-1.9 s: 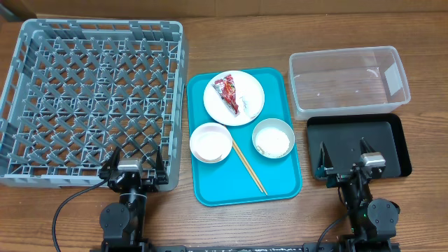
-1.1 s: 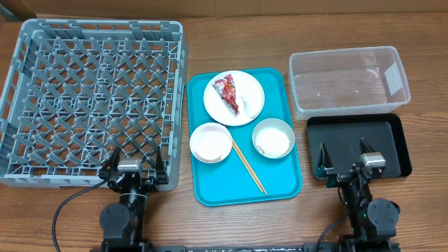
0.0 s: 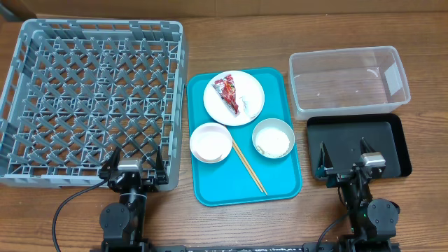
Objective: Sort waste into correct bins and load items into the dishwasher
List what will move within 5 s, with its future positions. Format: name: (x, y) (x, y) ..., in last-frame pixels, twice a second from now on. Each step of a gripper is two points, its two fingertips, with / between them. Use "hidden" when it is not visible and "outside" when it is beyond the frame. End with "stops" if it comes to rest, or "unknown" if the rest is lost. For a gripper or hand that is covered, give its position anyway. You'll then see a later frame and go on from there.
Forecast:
red snack wrapper: (227, 93) (227, 93) (227, 93) (227, 93) (227, 93) (227, 93) (227, 93) (227, 93) (227, 92) (235, 88) (275, 71)
robot's left gripper: (120, 148)/(158, 148) (120, 148)/(158, 148) (120, 148)/(158, 148) (121, 152)/(158, 150) (116, 149)/(154, 145) (119, 138)/(157, 133) (130, 131)/(166, 128) (107, 144)/(142, 130) (103, 144)/(138, 128) stops
robot's right gripper: (323, 143)/(360, 140) (323, 143)/(360, 140) (323, 143)/(360, 140) (323, 144)/(356, 145) (329, 142)/(365, 143) (317, 125)/(352, 128) (297, 98)/(325, 98) (249, 99)/(277, 92) (227, 108)/(247, 103) (232, 110)/(242, 108) (240, 85)/(240, 85)

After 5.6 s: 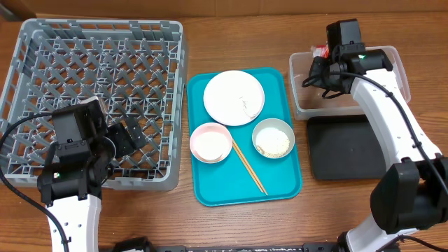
red snack wrapper: (321, 52) (317, 66) (313, 79) (312, 83) (312, 83) hidden hidden hidden hidden (306, 89) (306, 89)
crumpled white napkin: (246, 104) hidden hidden hidden hidden hidden hidden hidden hidden (300, 94) (300, 94)
robot's right gripper: (318, 78)/(324, 79) (277, 71)/(296, 75) (247, 98)/(266, 97) (250, 105)/(259, 104) (253, 107)/(253, 107) (258, 99)/(258, 99) (317, 75)/(317, 75) (298, 83)/(320, 89) (250, 124)/(270, 122) (252, 143)/(261, 142) (256, 148)/(262, 148)

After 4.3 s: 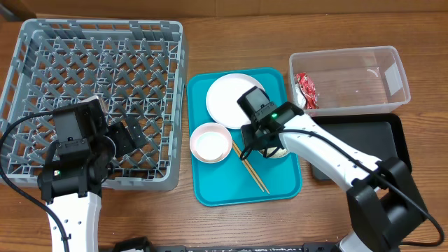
pale grey bowl: (273, 138) (273, 138) (277, 143) (292, 137) (309, 137) (326, 136) (344, 130) (353, 126) (354, 125) (330, 125) (288, 97)
white rice: (272, 141) (272, 141) (277, 147) (292, 141) (312, 143) (332, 145) (346, 155) stops
robot's right gripper: (249, 142)/(264, 139) (253, 145)/(261, 144) (259, 147)/(259, 147) (274, 132)/(274, 132) (310, 115)/(310, 115) (325, 121)/(325, 121) (349, 120)/(349, 120) (363, 116)/(363, 116) (364, 116)/(364, 116) (336, 116)/(336, 116) (280, 96)/(280, 96)

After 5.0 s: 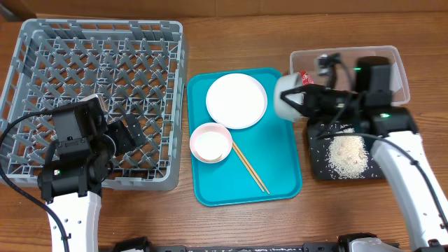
pale grey bowl: (288, 97) (262, 99) (238, 101) (231, 105) stops
white cup: (210, 144) (210, 144) (210, 144) (210, 144) (210, 144) (210, 144) (212, 141) (214, 139) (240, 101) (240, 94) (234, 93)
robot's left gripper: (103, 139)/(138, 124) (103, 139)/(138, 124) (103, 140)/(138, 124) (103, 139)/(138, 124) (104, 139)/(139, 124) (110, 135)/(144, 122) (111, 137)/(146, 124) (112, 137)/(146, 124) (139, 111)/(165, 104) (204, 88)/(217, 91) (231, 92)/(235, 97)
robot's right gripper: (280, 96)/(280, 96) (240, 106)/(240, 106) (228, 113)/(232, 110) (225, 120)/(248, 108) (231, 123)/(258, 115) (228, 135)/(251, 130) (218, 146)/(231, 144) (226, 140)/(226, 140) (263, 98)/(263, 98) (243, 99)/(243, 99) (239, 96)/(239, 96)

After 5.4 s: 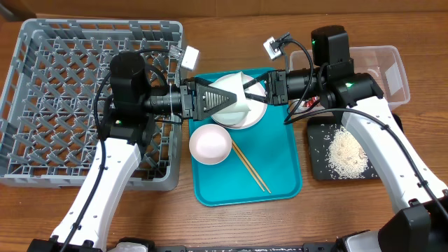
white cup: (230, 93) (228, 91) (227, 88) hidden hidden (105, 138) (111, 142) (112, 142) (114, 143) hidden hidden
robot's left gripper: (231, 93)/(235, 98) (232, 94)/(236, 99) (231, 92)/(235, 96) (186, 98)/(196, 96) (94, 133)/(113, 123) (97, 142)/(113, 131) (103, 149)/(121, 138) (100, 151)/(124, 135) (99, 151)/(124, 135) (120, 116)/(147, 105) (207, 118)/(234, 128)
robot's right gripper: (239, 92)/(239, 92) (237, 91)/(237, 91) (235, 95)/(237, 95) (269, 99)/(276, 101) (319, 109)/(329, 112) (324, 109)/(335, 112) (324, 109)/(335, 112) stops

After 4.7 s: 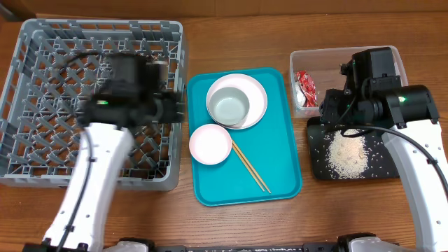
pink bowl: (210, 144) (210, 144) (210, 143) (211, 138) (182, 93) (148, 48) (135, 44) (130, 45) (127, 45) (123, 50) (120, 59)
robot's left gripper: (159, 107)/(187, 107) (220, 131)/(243, 142) (226, 154)/(227, 154) (226, 151)/(226, 151) (204, 93)/(204, 94) (157, 48)/(157, 48) (139, 47)/(139, 47) (138, 46)/(138, 46) (135, 52)/(135, 52) (127, 67)/(128, 67) (104, 84)/(115, 77)

